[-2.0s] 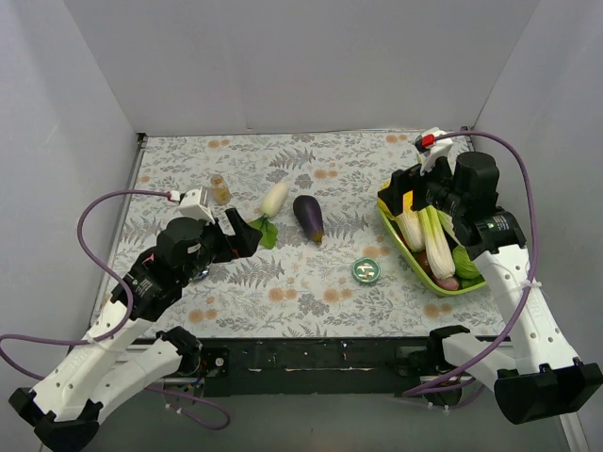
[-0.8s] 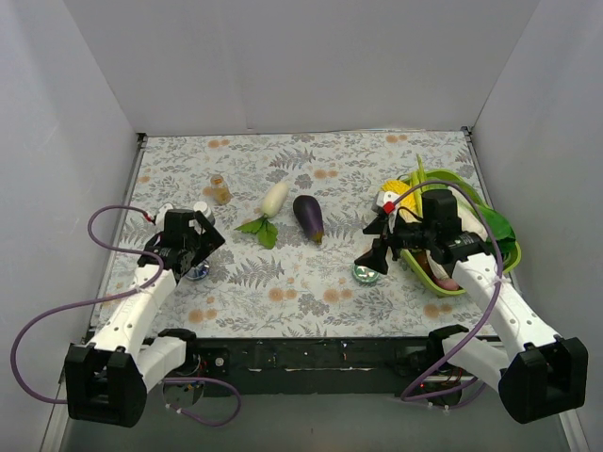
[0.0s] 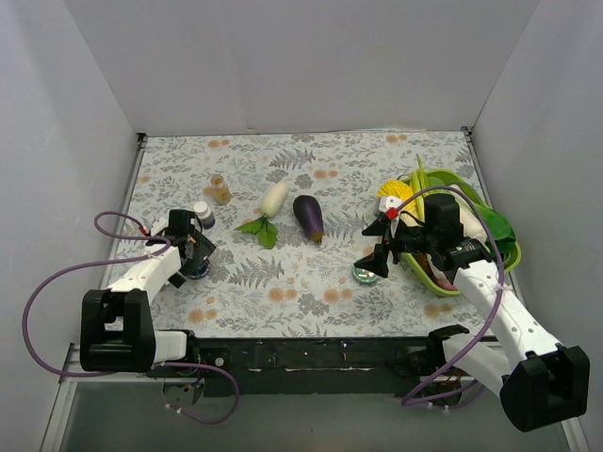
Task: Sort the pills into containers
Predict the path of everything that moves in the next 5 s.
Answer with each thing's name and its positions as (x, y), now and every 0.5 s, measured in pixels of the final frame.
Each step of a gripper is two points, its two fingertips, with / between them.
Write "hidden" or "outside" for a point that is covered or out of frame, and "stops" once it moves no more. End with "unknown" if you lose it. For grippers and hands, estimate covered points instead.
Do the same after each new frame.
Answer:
blue round pill container: (197, 269) (197, 269) (212, 267) (255, 278) (286, 275) (302, 271) (308, 261) (309, 257) (310, 254) (310, 250) (309, 247)
robot's left gripper: (183, 279)/(206, 255) (185, 278)/(207, 256) (201, 272)/(220, 255) (252, 281)/(269, 270) (284, 280)/(295, 271) (303, 276)/(310, 267) (306, 265)/(312, 252) (308, 262)/(314, 249) (308, 257)/(314, 246) (308, 252)/(312, 241) (308, 250)/(312, 239)
robot's right gripper: (354, 262)/(362, 233) (354, 263)/(361, 233) (354, 263)/(361, 233) (353, 266)/(358, 237) (343, 280)/(343, 252) (326, 281)/(324, 252) (315, 279)/(315, 250) (308, 273)/(310, 245) (309, 274)/(306, 242) (304, 269)/(301, 236) (301, 265)/(298, 235)

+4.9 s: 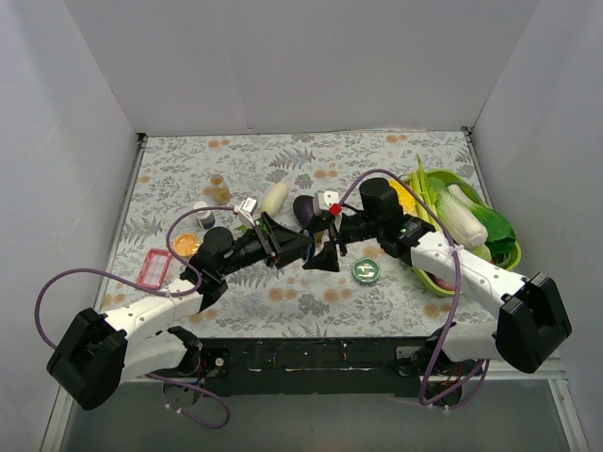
blue round pill container: (309, 248) (307, 247) (305, 247) (307, 250) (305, 252) (304, 252) (302, 254) (300, 256) (297, 257) stops
robot's left gripper: (308, 250)/(312, 239) (306, 249)/(311, 238) (296, 248)/(299, 236) (293, 256)/(300, 239) (299, 256)/(308, 238) (300, 257)/(308, 242) (297, 257)/(309, 242) (293, 258)/(309, 243) (291, 258)/(308, 244) (288, 258)/(305, 245) (284, 257)/(303, 243)
robot's right gripper: (302, 266)/(299, 235) (300, 263)/(297, 235) (301, 265)/(294, 237) (302, 269)/(295, 243) (300, 270)/(294, 244) (300, 270)/(294, 244) (298, 269)/(295, 244) (297, 271)/(294, 245) (295, 270)/(292, 244) (294, 271)/(290, 244) (292, 270)/(287, 243)

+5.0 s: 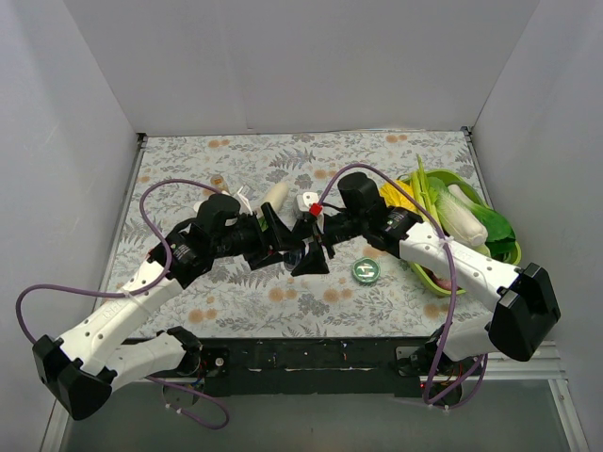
blue round pill container: (294, 257) (304, 252) (303, 259) (301, 260) (301, 261) (303, 262) (303, 263) (302, 262) (303, 264) stops
robot's left gripper: (284, 257)/(303, 243) (275, 256)/(297, 240) (274, 272)/(292, 255) (290, 271)/(299, 252) (290, 272)/(299, 255) (289, 270)/(299, 250) (289, 275)/(301, 255) (294, 271)/(302, 257) (291, 271)/(296, 264) (293, 261)/(297, 255) (294, 265)/(298, 259)
robot's right gripper: (291, 270)/(286, 243) (300, 269)/(299, 242) (300, 276)/(296, 251) (298, 276)/(290, 253) (299, 278)/(292, 255) (301, 279)/(296, 255) (300, 280)/(294, 257) (300, 279)/(293, 256) (301, 281)/(295, 257) stops

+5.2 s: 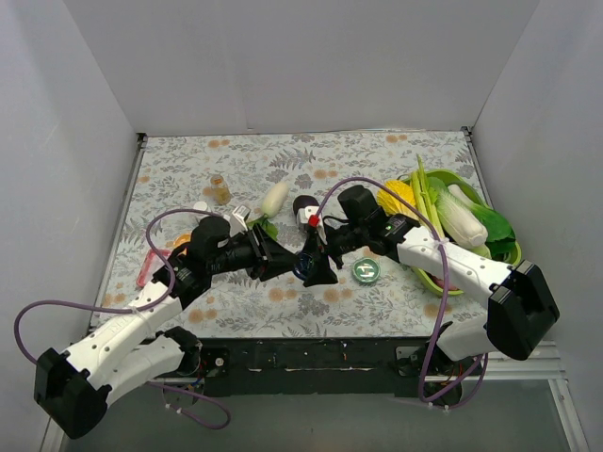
blue round pill container: (304, 266) (304, 268) (305, 268) (305, 269) (303, 271) (303, 272) (302, 272) (304, 274) (305, 278) stops
robot's left gripper: (295, 266)/(299, 259) (295, 267)/(301, 258) (295, 268)/(303, 257) (297, 268)/(302, 260) (300, 272)/(307, 260) (299, 272)/(302, 262) (288, 266)/(298, 252) (272, 276)/(285, 262) (280, 286)/(285, 274) (286, 287)/(290, 276) (287, 287)/(292, 276)
robot's right gripper: (303, 282)/(300, 257) (303, 284)/(301, 258) (304, 284)/(303, 257) (305, 283)/(304, 257) (304, 287)/(303, 261) (302, 287)/(300, 260) (300, 285)/(297, 257) (303, 291)/(298, 264) (307, 297)/(298, 270) stops

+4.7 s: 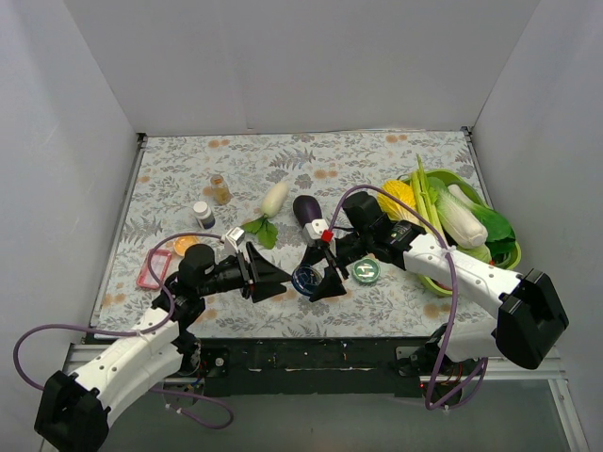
blue round pill container: (306, 280) (306, 280) (306, 280) (304, 279) (304, 278) (302, 277) (304, 279) (302, 279) (299, 278) (295, 272) (291, 258)
robot's left gripper: (286, 288)/(291, 276) (287, 287)/(292, 276) (292, 287)/(297, 277) (300, 282)/(302, 278) (300, 282)/(302, 278) (299, 279)/(301, 276) (300, 280)/(302, 277) (299, 279)/(301, 276) (296, 280)/(298, 276) (290, 276)/(292, 273) (285, 257)/(287, 254)
robot's right gripper: (308, 298)/(297, 272) (308, 298)/(297, 272) (306, 298)/(297, 271) (303, 297)/(297, 270) (303, 296)/(297, 269) (299, 294)/(294, 267) (290, 285)/(286, 257) (288, 287)/(286, 260) (291, 283)/(290, 260) (309, 275)/(310, 245) (307, 246)/(325, 229)

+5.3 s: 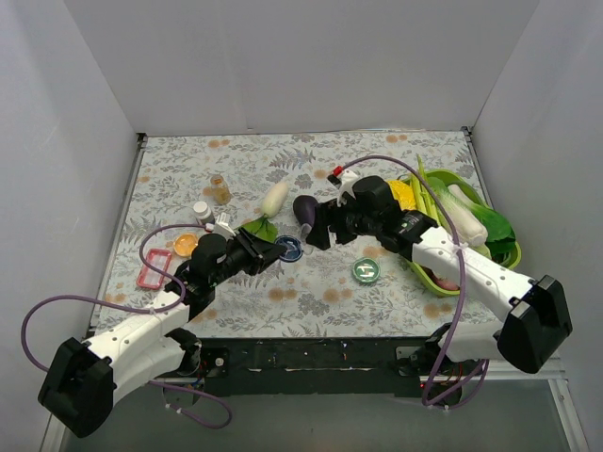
blue round pill container: (288, 249) (284, 248) (288, 252) (307, 268) (315, 276) stops
robot's left gripper: (283, 251)/(285, 247) (277, 250)/(279, 246) (275, 258)/(282, 245) (249, 272)/(270, 256) (233, 265)/(262, 254) (227, 260)/(258, 250) (193, 227)/(223, 213) (191, 214)/(219, 209) (202, 189)/(227, 186) (208, 187)/(226, 185) (208, 185)/(226, 183)
robot's right gripper: (307, 240)/(329, 230) (301, 237)/(309, 233) (304, 235)/(305, 235) (323, 257)/(324, 256) (322, 257)/(324, 255) (320, 263)/(326, 253) (317, 270)/(316, 240) (328, 290)/(322, 260) stops

